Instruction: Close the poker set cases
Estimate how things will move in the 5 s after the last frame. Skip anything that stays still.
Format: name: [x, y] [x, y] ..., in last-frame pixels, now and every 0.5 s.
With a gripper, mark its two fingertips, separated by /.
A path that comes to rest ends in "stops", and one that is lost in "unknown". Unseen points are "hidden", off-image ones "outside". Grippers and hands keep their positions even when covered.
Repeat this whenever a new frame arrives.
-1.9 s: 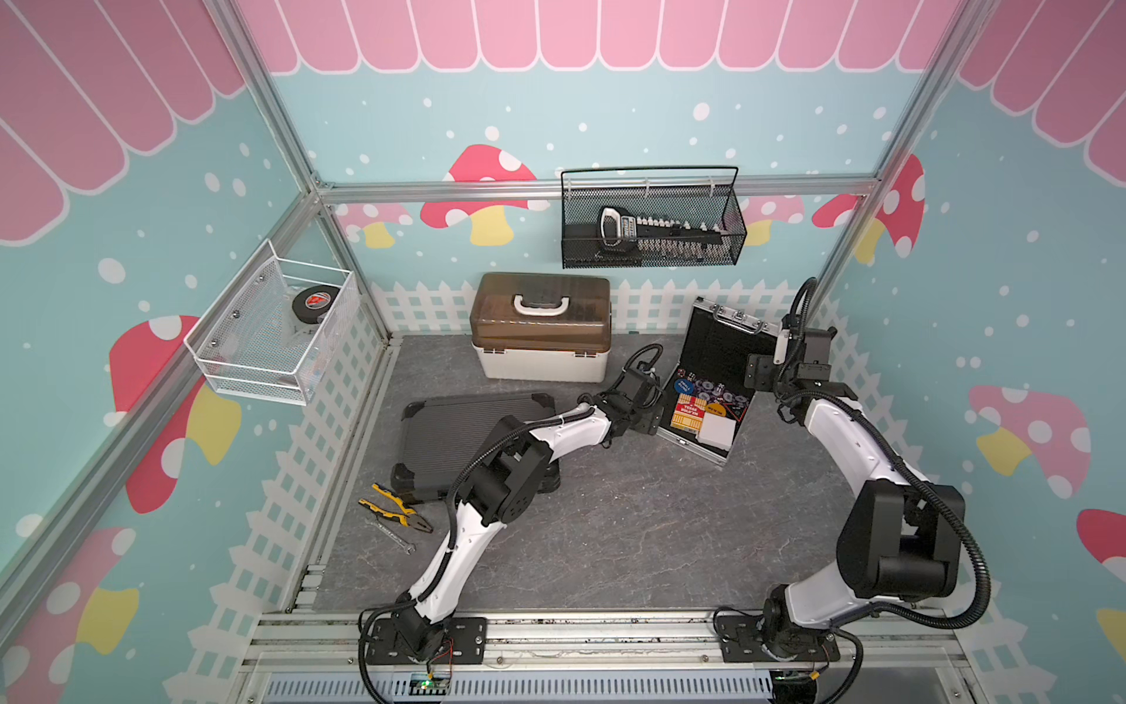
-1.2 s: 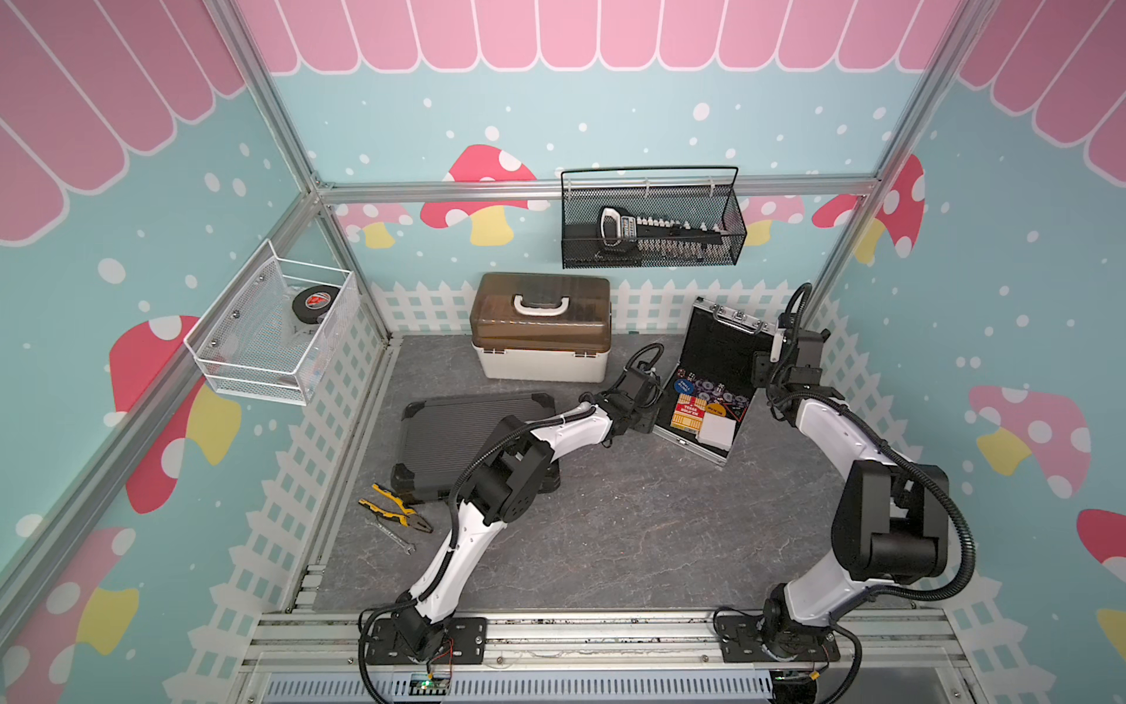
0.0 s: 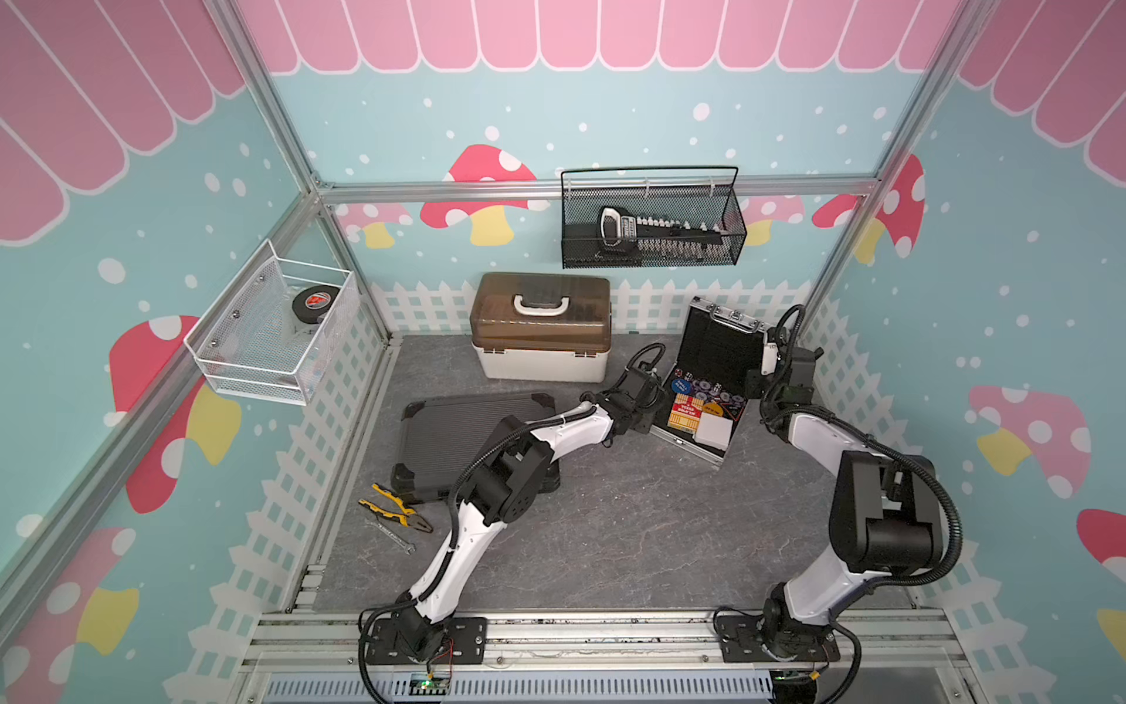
small silver poker case: [709, 382] [705, 382] [691, 381] [676, 387] [676, 395] stops
robot's left gripper: [632, 407]/[647, 413] [636, 410]/[640, 412] [625, 419]/[626, 420] [614, 436]/[614, 436] [616, 447]/[617, 447] stops
robot's right gripper: [763, 367]/[763, 367] [758, 375]/[758, 375] [756, 374]/[756, 374] [747, 373]/[750, 373] [727, 383]/[743, 384] [713, 361]/[728, 368] [698, 335]/[710, 343] [693, 337]/[705, 345] [692, 338]/[701, 345] [714, 350]/[729, 356] [724, 369]/[742, 371]

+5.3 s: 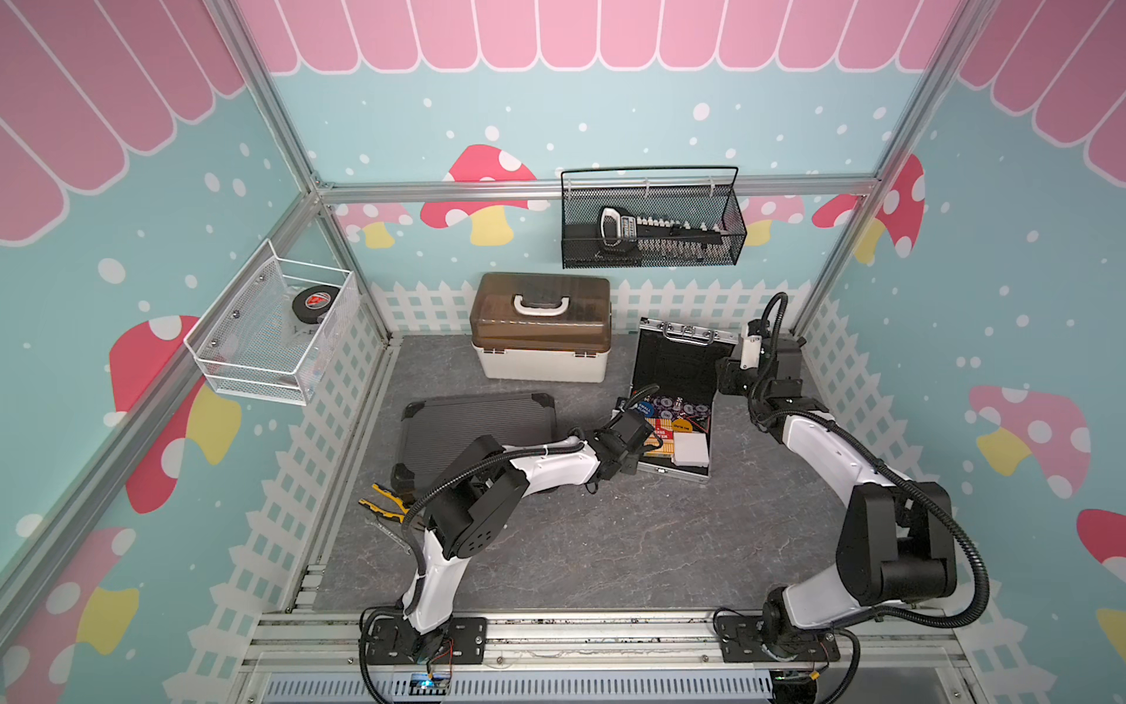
small silver poker case: [679, 396] [681, 396] [681, 398] [681, 401] [679, 407] [677, 410] [677, 411] [677, 415] [676, 425] [677, 436] [677, 444]
robot's left gripper: [620, 450]/[620, 450] [620, 450]/[621, 450] [620, 450]/[621, 451] [620, 450]/[622, 451] [617, 452]/[626, 455] [609, 450]/[629, 456] [601, 441]/[629, 449] [611, 420]/[640, 427] [616, 411]/[645, 416] [619, 414]/[647, 419] [615, 425]/[643, 430]
robot's right gripper: [718, 363]/[736, 364] [727, 349]/[738, 350] [730, 355]/[732, 355] [730, 359]/[731, 359] [726, 377]/[726, 377] [726, 379]/[726, 379] [726, 379]/[726, 379] [726, 384]/[726, 384] [727, 400]/[727, 400] [719, 434]/[729, 435] [709, 450]/[728, 452]

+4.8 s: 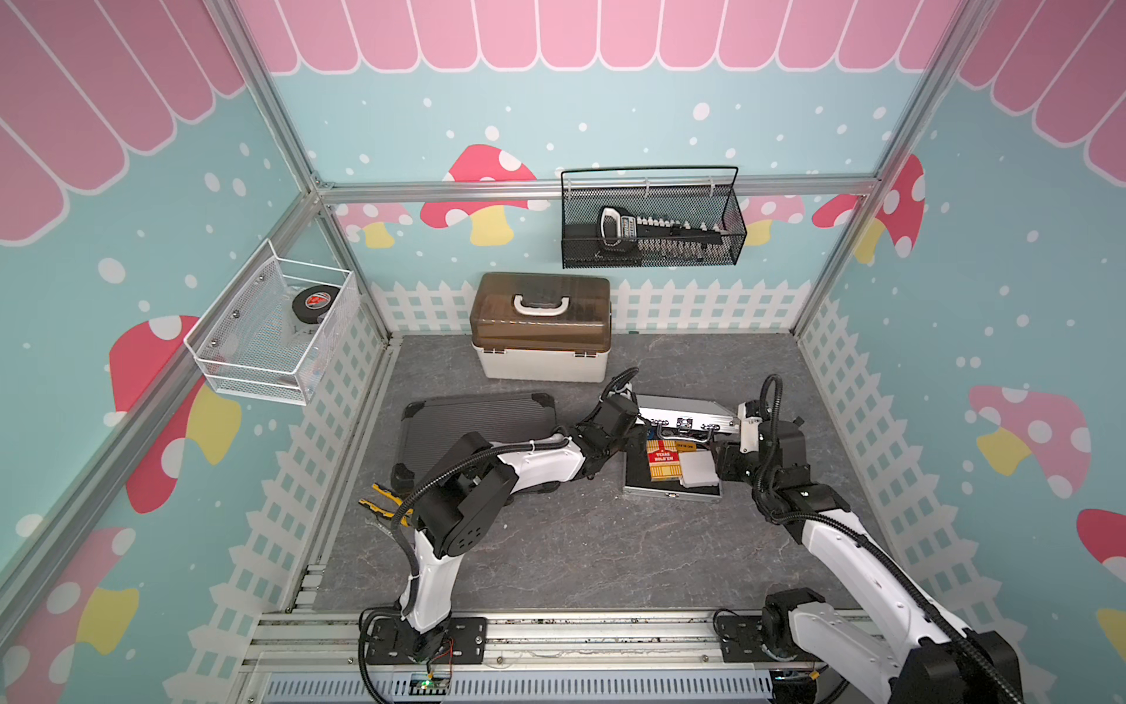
small silver poker case: [677, 444] [676, 444] [676, 445] [677, 442] [677, 439] [676, 435] [673, 430] [670, 425] stops
robot's left gripper: [618, 421]/[645, 425] [615, 429]/[643, 434] [614, 433]/[642, 438] [614, 436]/[642, 441] [607, 447]/[635, 454] [606, 474]/[635, 485] [619, 486]/[647, 498] [618, 468]/[645, 475] [615, 456]/[642, 463] [611, 466]/[639, 475] [610, 469]/[638, 478]
robot's right gripper: [712, 446]/[729, 447] [703, 453]/[721, 456] [696, 453]/[709, 457] [699, 451]/[704, 453] [701, 455]/[704, 456] [699, 465]/[702, 466] [692, 471]/[695, 472] [689, 469]/[692, 470] [686, 468]/[689, 468] [680, 473]/[686, 474] [677, 468]/[695, 471]

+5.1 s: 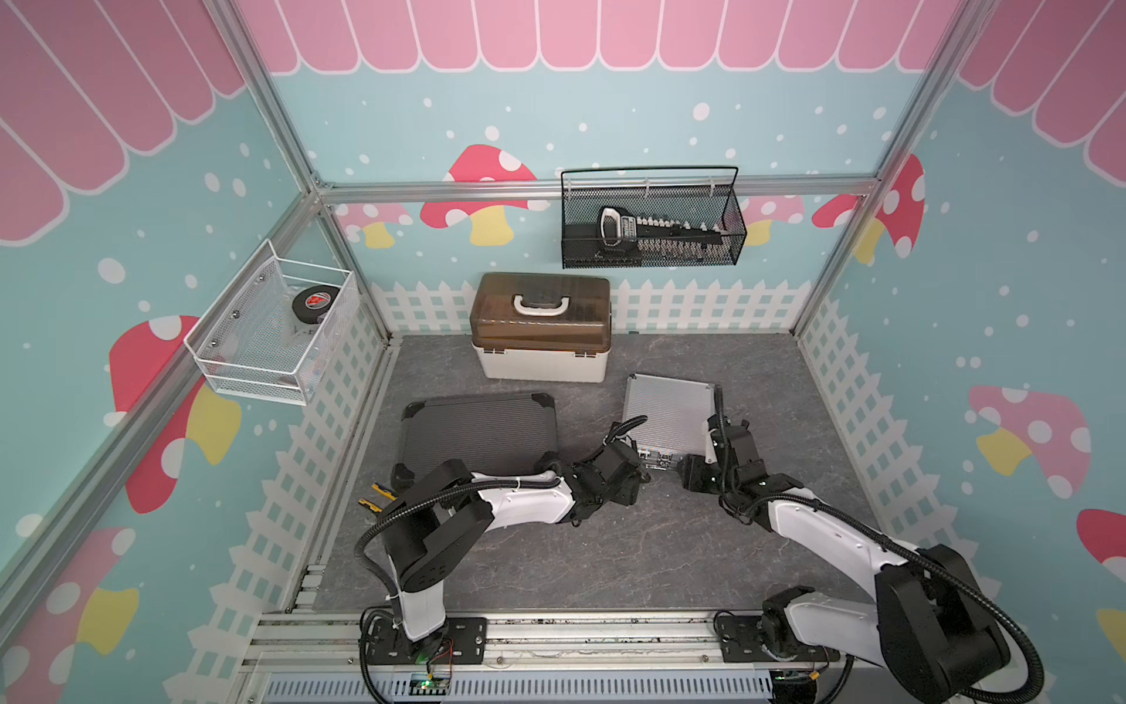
robot's left gripper: [608, 468]/[637, 477] [619, 432]/[651, 440] [620, 424]/[648, 429] [621, 431]/[647, 435] [619, 430]/[644, 432] [618, 430]/[643, 431] [615, 427]/[639, 428] [613, 426]/[637, 426] [611, 425]/[635, 425] [609, 421]/[634, 423] [628, 393]/[643, 394]
robot's right gripper: [679, 466]/[698, 469] [679, 451]/[707, 447] [682, 441]/[711, 428] [665, 458]/[688, 437] [660, 472]/[678, 446] [661, 472]/[678, 446] [662, 464]/[679, 440] [664, 456]/[676, 437] [663, 450]/[674, 434] [661, 458]/[680, 430] [668, 445]/[692, 417]

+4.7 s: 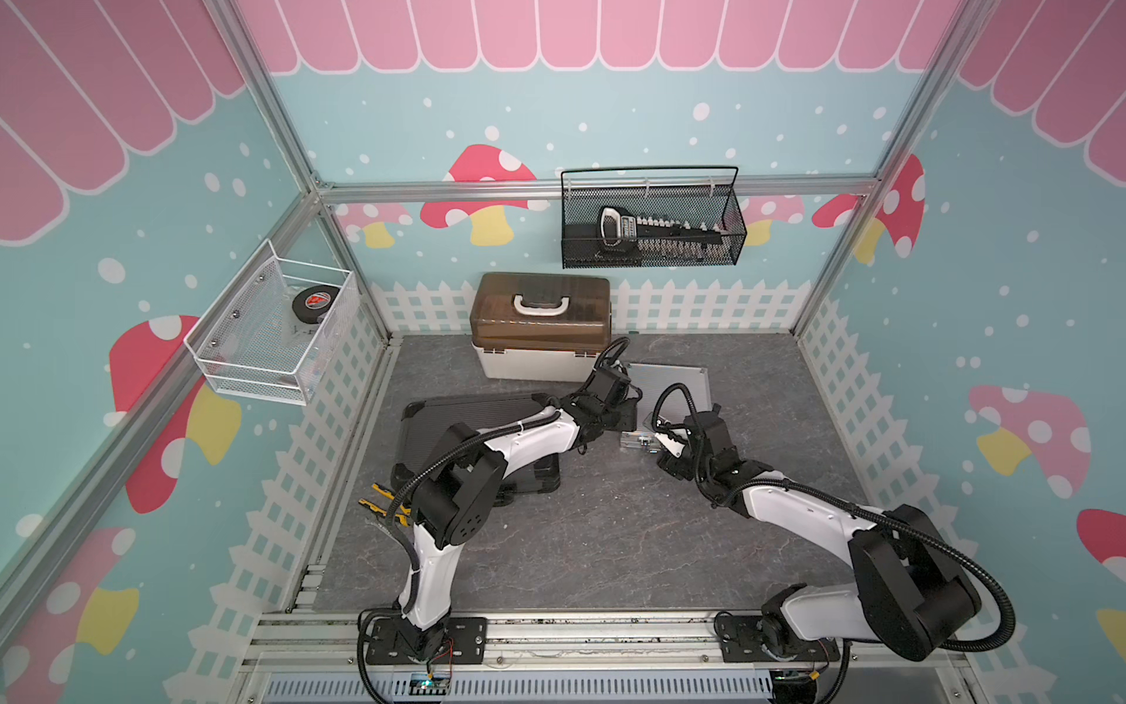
robot's left gripper: [611, 408]/[636, 411] [635, 402]/[640, 402] [638, 402]/[639, 402] [638, 400]/[639, 400] [638, 399]/[639, 399] [637, 398]/[638, 398] [635, 397]/[636, 397] [634, 396]/[635, 396] [631, 398]/[632, 398] [623, 405]/[628, 405] [579, 403]/[618, 417]
robot's right gripper: [664, 450]/[686, 422] [669, 445]/[693, 418] [666, 457]/[685, 427] [664, 450]/[680, 420] [665, 448]/[679, 420] [668, 442]/[678, 423] [668, 433]/[673, 422] [666, 426]/[668, 423] [666, 420]/[669, 416] [669, 396]/[678, 387] [691, 426]/[717, 416]

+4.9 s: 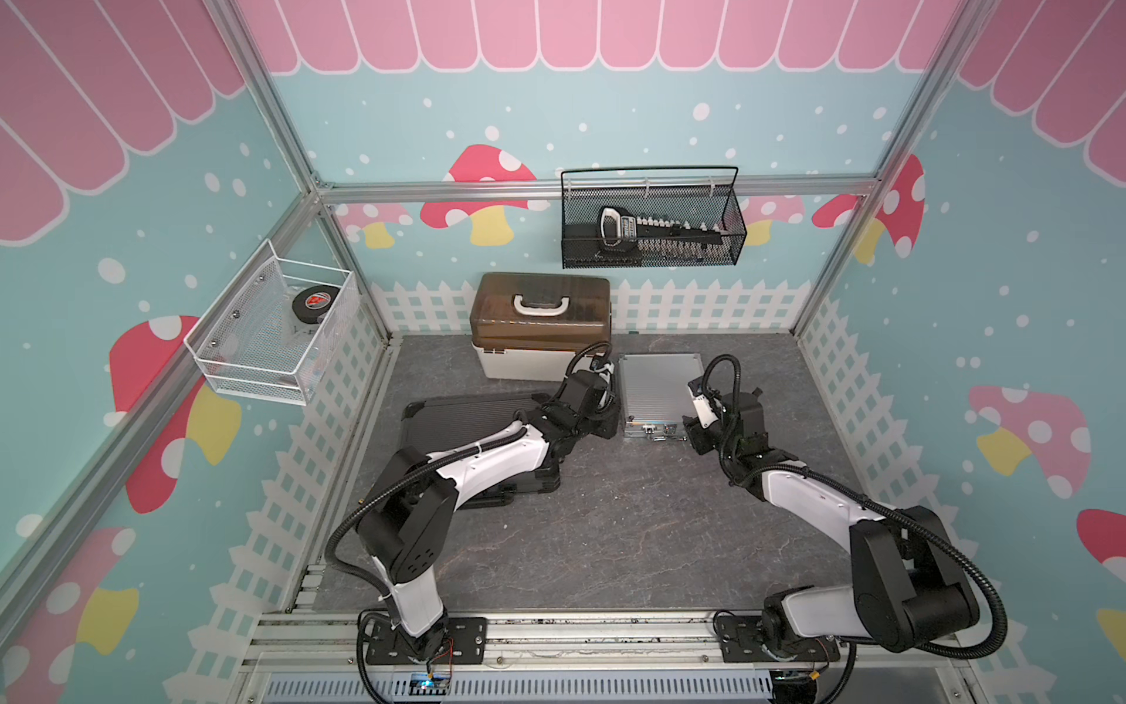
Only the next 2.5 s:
robot's left gripper: [597, 402]/[621, 409] [522, 407]/[567, 416] [444, 429]/[493, 423] [420, 442]/[468, 433] [421, 430]/[466, 421] [417, 420]/[460, 409]
robot's right gripper: [685, 418]/[706, 408] [706, 428]/[744, 421] [711, 427]/[750, 421] [725, 431]/[768, 431] stops

